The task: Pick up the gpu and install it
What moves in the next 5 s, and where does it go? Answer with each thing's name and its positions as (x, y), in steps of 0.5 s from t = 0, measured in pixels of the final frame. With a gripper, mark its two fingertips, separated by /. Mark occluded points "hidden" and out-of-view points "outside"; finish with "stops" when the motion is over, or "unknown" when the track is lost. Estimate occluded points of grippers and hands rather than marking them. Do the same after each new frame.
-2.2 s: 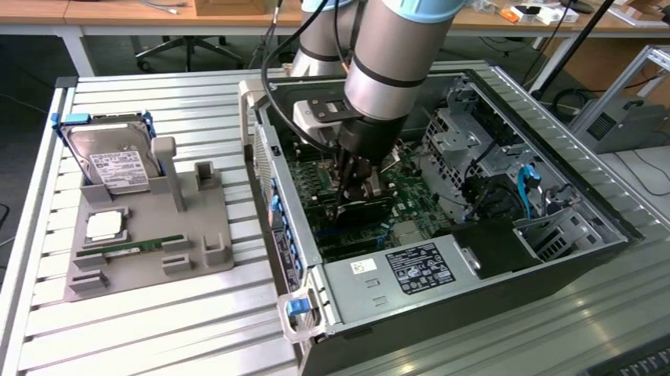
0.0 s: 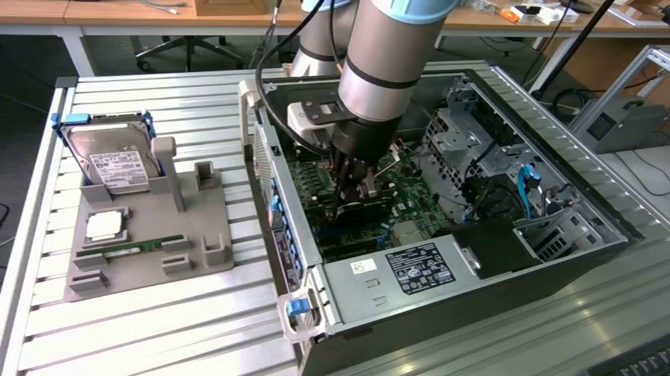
gripper: (338, 200)/(338, 200) (338, 200)/(338, 201) (337, 201)/(337, 201) (337, 201)/(337, 201) (337, 201)/(337, 202) (337, 201)/(337, 202) (337, 199)/(337, 200) (339, 193)/(339, 193) (340, 193)/(340, 193) (350, 191)/(351, 191) (359, 189)/(359, 190)

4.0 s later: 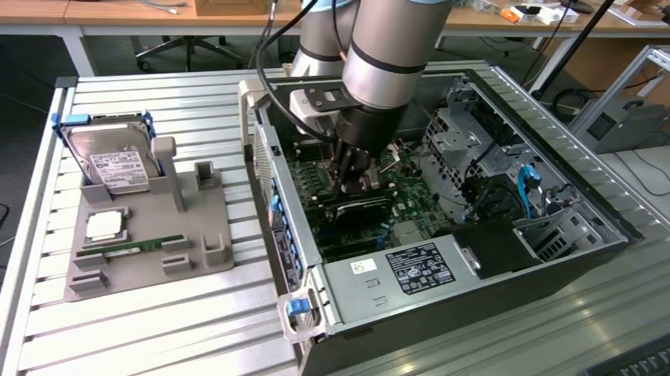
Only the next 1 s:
gripper: (340, 193)/(340, 193) (350, 191)/(351, 191) (359, 189)/(359, 190)

